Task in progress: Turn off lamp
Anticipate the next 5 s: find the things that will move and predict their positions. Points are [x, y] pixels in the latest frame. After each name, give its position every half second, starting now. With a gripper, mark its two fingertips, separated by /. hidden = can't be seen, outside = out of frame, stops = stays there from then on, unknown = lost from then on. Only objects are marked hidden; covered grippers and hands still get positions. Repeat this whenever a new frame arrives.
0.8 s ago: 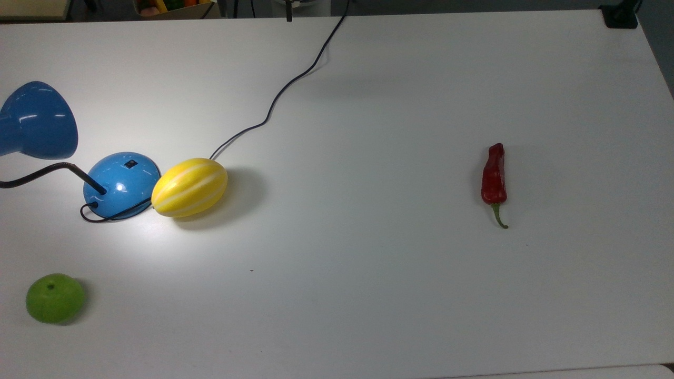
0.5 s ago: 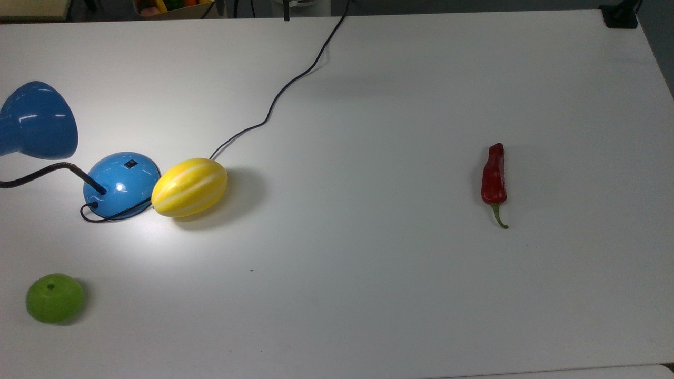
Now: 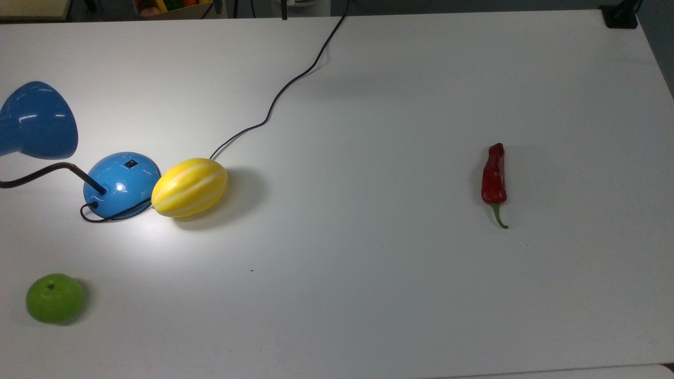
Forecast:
gripper: [221, 10]/[281, 14] [227, 11]/[277, 14] [252, 16]/[253, 16] [244, 20]/[245, 20] [213, 53]/[214, 53] [184, 89]/[185, 89] [171, 126]/[172, 126] [154, 147]/[154, 148] [143, 156]/[143, 156] [139, 160]/[139, 160] [133, 160]/[133, 160]

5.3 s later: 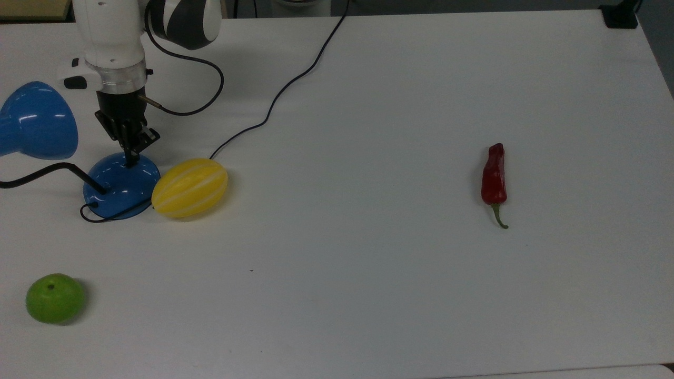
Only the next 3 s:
gripper: [134, 161]/[134, 161] [135, 161]/[135, 161] [143, 157]/[143, 157] [193, 129]/[194, 129] [264, 85]/[264, 86] [281, 43]/[281, 43] [245, 16]/[275, 18]

